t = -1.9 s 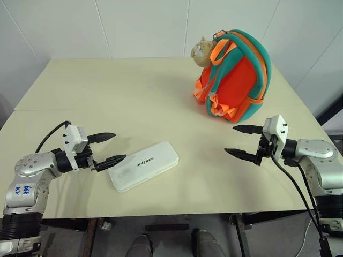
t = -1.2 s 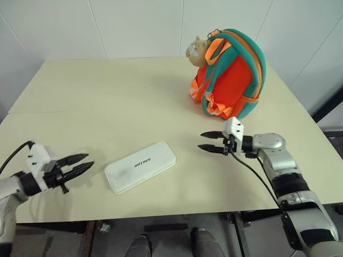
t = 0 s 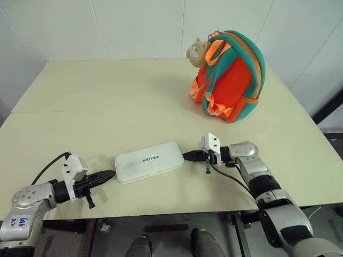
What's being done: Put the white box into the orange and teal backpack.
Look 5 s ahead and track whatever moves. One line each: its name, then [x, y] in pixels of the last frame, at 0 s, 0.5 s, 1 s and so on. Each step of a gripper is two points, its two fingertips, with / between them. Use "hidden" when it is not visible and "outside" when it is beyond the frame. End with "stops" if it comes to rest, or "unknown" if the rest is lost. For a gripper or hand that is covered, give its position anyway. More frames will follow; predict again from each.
white box: [150, 162] [161, 163] [166, 163] [167, 163] [165, 163] [163, 164] [163, 166] [162, 167] [163, 167] [161, 163] [147, 150]
tan plush zipper charm: [198, 54] [198, 54] [198, 54] [200, 54] [204, 54] [202, 55] [195, 55] [203, 54] stops
left gripper: [115, 171]/[116, 173] [126, 165]/[127, 167] [125, 158]/[127, 164] [120, 157]/[127, 162] [136, 156]/[132, 162] [138, 156]/[131, 162] [131, 159]/[126, 163] [136, 168]/[129, 174] [147, 165]/[140, 175] [151, 163]/[145, 171] [141, 152]/[137, 158]
right gripper: [182, 155]/[183, 157] [195, 165]/[196, 168] [203, 159]/[201, 167] [204, 154]/[202, 173] [198, 157]/[194, 178] [195, 157]/[191, 178] [195, 157]/[190, 176] [194, 156]/[188, 177] [193, 156]/[187, 176] [193, 149]/[187, 169] [201, 116]/[191, 134]

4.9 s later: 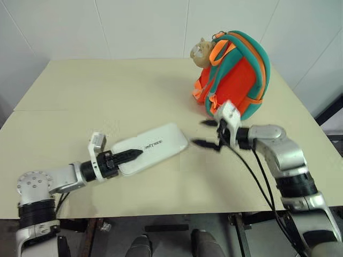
white box: [150, 149] [137, 154] [134, 154] [136, 153] [135, 151] [131, 149] [108, 143] [94, 127] [102, 111] [116, 115] [96, 99]
orange and teal backpack: [234, 77] [234, 75] [232, 74] [228, 74] [219, 73] [205, 74] [192, 90] [188, 108] [192, 117] [195, 124] [193, 119]
tan plush zipper charm: [203, 54] [204, 50] [203, 49] [198, 48] [188, 50] [173, 54] [156, 82] [152, 108] [156, 119] [161, 133] [155, 120]
left gripper: [143, 152]/[139, 157] [132, 156]/[128, 161] [129, 157]/[126, 162] [131, 155]/[128, 160] [131, 154]/[127, 159] [128, 152]/[124, 157] [106, 148]/[103, 153] [92, 137]/[89, 142] [98, 123]/[95, 130] [111, 129]/[106, 134] [92, 112]/[88, 118]
right gripper: [200, 122]/[191, 141] [206, 93]/[192, 106] [214, 79]/[197, 89] [213, 77]/[196, 85] [192, 80]/[182, 85] [171, 84]/[168, 83] [180, 109]/[177, 106] [192, 136]/[190, 135] [195, 151]/[193, 150] [195, 155]/[193, 154] [193, 153]/[191, 152]

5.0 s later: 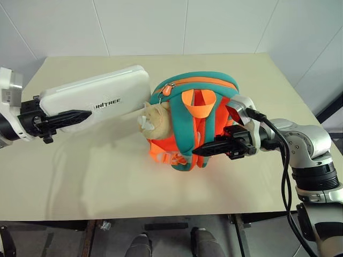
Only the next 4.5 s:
white box: [96, 99] [105, 113] hidden hidden hidden hidden hidden hidden hidden hidden
orange and teal backpack: [193, 119] [194, 120] [195, 119] [193, 119] [190, 119] [191, 119] [186, 119] [182, 119] [190, 119] [191, 118]
tan plush zipper charm: [155, 120] [157, 124] [155, 121] [147, 119] [142, 118] [150, 119] [132, 110] [115, 109] [138, 134] [137, 132]
left gripper: [92, 112]/[88, 118] [99, 125]/[95, 130] [143, 109]/[141, 118] [164, 95]/[162, 111] [150, 97]/[148, 122] [144, 106]/[148, 135] [130, 97]/[137, 118] [111, 99]/[118, 113] [136, 126]/[141, 139] [122, 144]/[128, 164]
right gripper: [193, 153]/[191, 152] [193, 152]/[191, 151] [190, 151]/[188, 150] [188, 152]/[186, 151] [187, 153]/[184, 152] [185, 152]/[183, 151] [183, 152]/[181, 151] [183, 151]/[181, 150] [182, 150]/[180, 149] [215, 136]/[210, 152]

